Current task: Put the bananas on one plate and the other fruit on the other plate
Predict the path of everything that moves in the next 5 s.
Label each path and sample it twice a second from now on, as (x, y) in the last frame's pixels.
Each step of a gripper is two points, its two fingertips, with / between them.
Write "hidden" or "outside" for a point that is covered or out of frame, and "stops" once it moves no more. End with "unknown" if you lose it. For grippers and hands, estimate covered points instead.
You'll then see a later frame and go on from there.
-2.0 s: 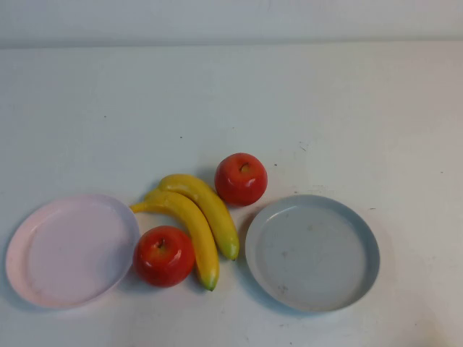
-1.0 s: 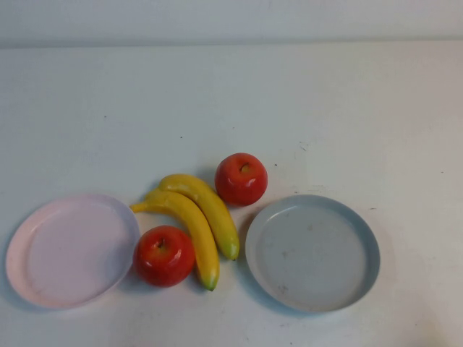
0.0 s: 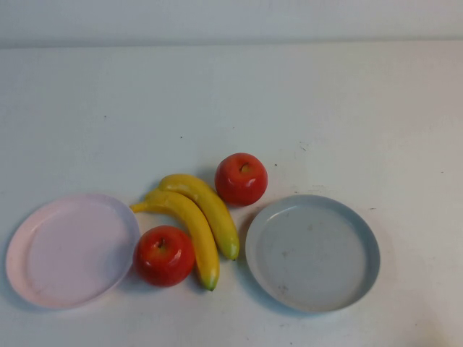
red apple: (163, 256) (163, 256) (163, 256) (163, 256) (163, 256) (163, 255) (162, 254) (153, 251) (110, 239) (77, 232) (78, 232)
robot's left gripper: outside (11, 303)/(11, 303) (64, 270)/(64, 270) (149, 242)/(150, 242) (148, 222)/(181, 257) (147, 223)/(177, 259) (150, 229)/(179, 264) (147, 234)/(178, 261) (86, 204)/(123, 231) (58, 215)/(97, 230) (49, 213)/(96, 228)

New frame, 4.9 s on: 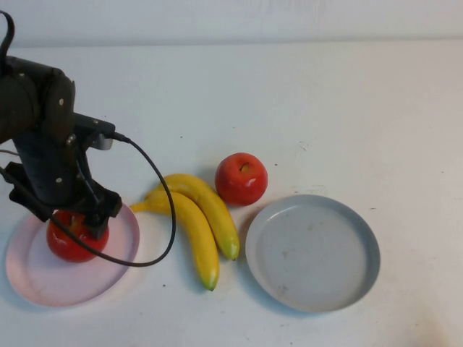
red apple: (241, 179) (241, 179) (241, 179) (241, 179) (241, 179) (241, 179) (241, 178) (241, 173) (216, 165) (115, 230) (39, 282)
robot's left gripper: (53, 216)/(99, 232) (75, 175)/(124, 183) (164, 159)/(192, 172) (219, 137)/(244, 153) (234, 148)/(263, 179) (228, 150)/(260, 178) (231, 157)/(263, 185) (232, 158)/(260, 183) (209, 127)/(242, 154) (99, 204)/(142, 232) outside/(46, 287)

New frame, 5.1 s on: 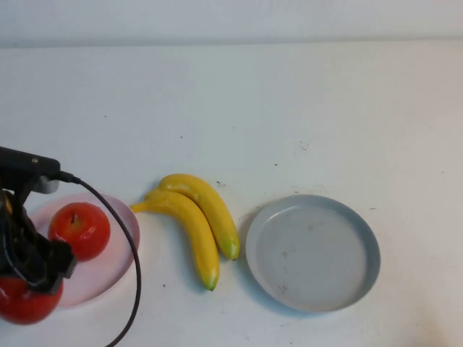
red apple: (79, 231) (82, 227) (87, 212) (73, 207) (67, 204) (75, 204) stops
red apple: (26, 291) (50, 274) (60, 263) stops
robot's left gripper: outside/(47, 284) (27, 259)/(73, 271) (39, 243)/(83, 256) (34, 241)/(85, 257) (4, 219)/(14, 221) outside outside outside outside outside outside

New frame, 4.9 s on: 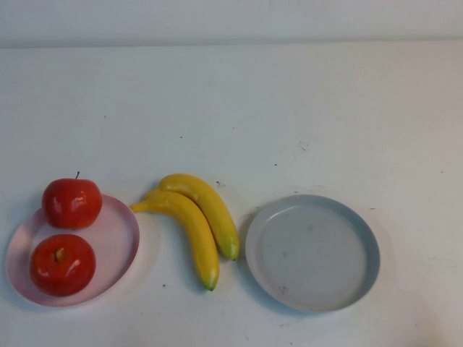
yellow banana: (205, 205) (205, 205) (205, 205) (205, 205) (205, 205) (205, 205) (211, 200) (214, 190) (238, 154) (288, 167) (343, 224)
yellow banana: (190, 226) (190, 226) (190, 226) (190, 226) (190, 226) (190, 226) (191, 227) (196, 236) (200, 242) stops
grey plate: (313, 253) (313, 253) (313, 253) (313, 253) (313, 253) (313, 253) (313, 253) (325, 252) (333, 251) stops
robot's right gripper: outside outside outside outside (402, 212)/(402, 212) (255, 182)/(257, 181) (200, 195)/(219, 180) (213, 204)/(229, 189) (218, 153)/(237, 143) (331, 201)/(357, 194) (342, 234)/(366, 231)

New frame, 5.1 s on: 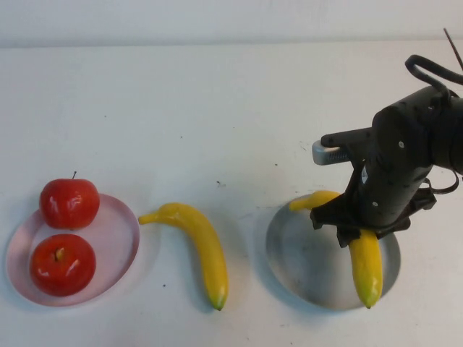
red apple: (63, 265) (63, 265) (63, 265) (63, 265) (63, 265) (56, 270) stops
yellow banana: (354, 235) (362, 242) stops
yellow banana: (200, 242) (200, 242) (200, 242) (200, 242) (195, 244) (195, 207) (259, 226) (324, 246) (324, 252) (323, 257) (323, 257)
robot's right gripper: (345, 239)/(369, 235) (352, 244)/(382, 239) (329, 220)/(361, 215) (201, 242)/(228, 225) (186, 244)/(208, 228) (186, 206)/(207, 196) (306, 216)/(332, 212) (318, 234)/(342, 232) (322, 239)/(351, 236) (343, 206)/(354, 205) (403, 191)/(403, 191)

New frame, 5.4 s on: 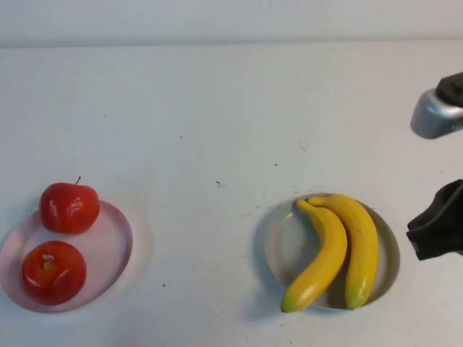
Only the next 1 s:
robot's right gripper: (421, 229)/(421, 229) outside outside

